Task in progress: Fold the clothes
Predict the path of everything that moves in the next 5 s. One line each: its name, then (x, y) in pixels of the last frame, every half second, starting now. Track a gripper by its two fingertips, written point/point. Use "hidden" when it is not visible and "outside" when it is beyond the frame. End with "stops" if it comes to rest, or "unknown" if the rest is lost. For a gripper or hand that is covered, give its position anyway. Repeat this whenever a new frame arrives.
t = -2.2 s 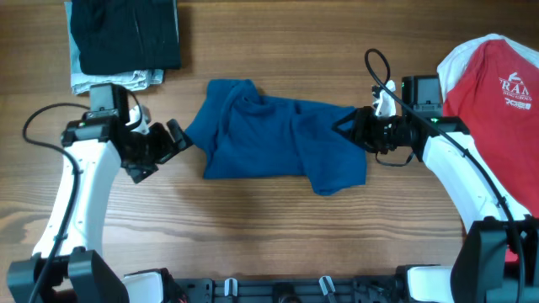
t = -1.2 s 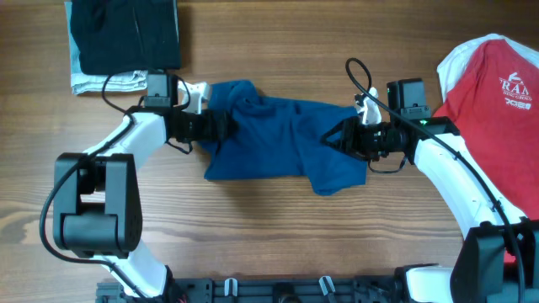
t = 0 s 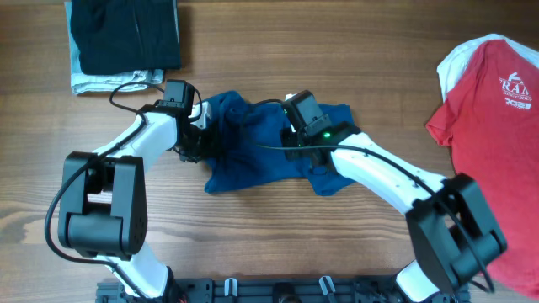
blue shirt: (278, 142) (276, 141) (275, 139) (274, 140) (227, 138) (230, 139) (248, 140) (257, 141) (257, 141) (261, 140) (262, 140)
robot's left gripper: (220, 153)/(223, 153) (220, 153)/(223, 153) (219, 154)/(223, 153) (215, 154)/(224, 152) (152, 149)/(152, 149) (251, 135)/(253, 135) (241, 119)/(284, 114) (121, 153)/(151, 120) (135, 171)/(163, 139) stops
robot's right gripper: (286, 141)/(303, 135) (297, 130)/(298, 130) (299, 108)/(299, 108) (280, 114)/(319, 110) (322, 104)/(369, 108) (312, 117)/(351, 128) (321, 113)/(357, 124) (255, 122)/(290, 105) (264, 121)/(275, 115) (316, 108)/(317, 108) (284, 74)/(314, 73)

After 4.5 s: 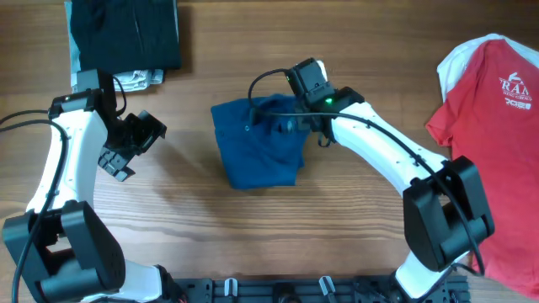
blue shirt: (261, 140) (262, 140) (263, 140) (264, 141) (263, 142) (263, 142) (265, 142) (270, 137) (242, 94) (162, 22) (144, 28)
robot's left gripper: (135, 171)/(163, 139) (138, 170)/(166, 139) (147, 166)/(178, 136) (147, 166)/(178, 136) (160, 161)/(191, 135) (194, 160)/(222, 143) (221, 160)/(248, 149) (243, 140)/(261, 135) (235, 92)/(238, 92) outside (69, 40)/(88, 23)
robot's right gripper: (316, 108)/(317, 108) (284, 74)/(314, 73) (254, 138)/(254, 138) (253, 136)/(258, 135) (259, 183)/(267, 185) (292, 126)/(316, 129) (300, 137)/(328, 139) (301, 138)/(328, 140) (303, 147)/(331, 151) (306, 158)/(334, 163) (307, 162)/(335, 169)

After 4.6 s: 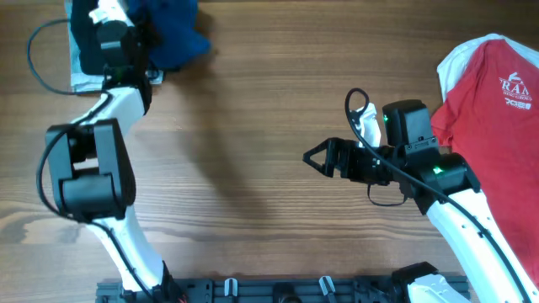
blue shirt: (158, 27) (140, 29) (129, 29) stops
robot's left gripper: (136, 12)/(146, 8) (63, 49)/(91, 24) (27, 29)/(50, 5) (110, 15)/(111, 14) outside (108, 119)/(153, 108) (165, 203)/(203, 204) (165, 198)/(203, 199) stops
robot's right gripper: (306, 159)/(334, 165) (307, 162)/(335, 169) (307, 163)/(336, 169) (308, 169)/(338, 175) (313, 163)/(346, 168) (381, 174)/(420, 178) (420, 233)/(454, 240) (445, 224)/(446, 257) (461, 233)/(433, 272) (465, 161)/(493, 180) (402, 154)/(449, 157)

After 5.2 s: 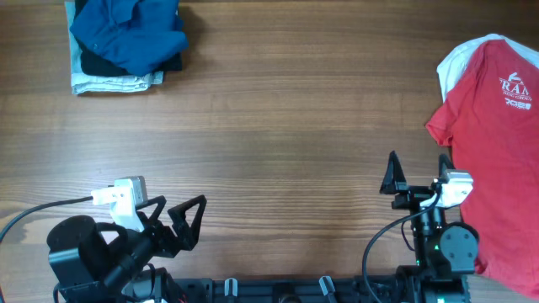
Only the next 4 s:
robot's left gripper: (165, 198)/(203, 199) (165, 198)/(203, 199) (165, 198)/(203, 199) (166, 201)/(203, 201) (174, 166)/(214, 183) (157, 158)/(199, 167) stops

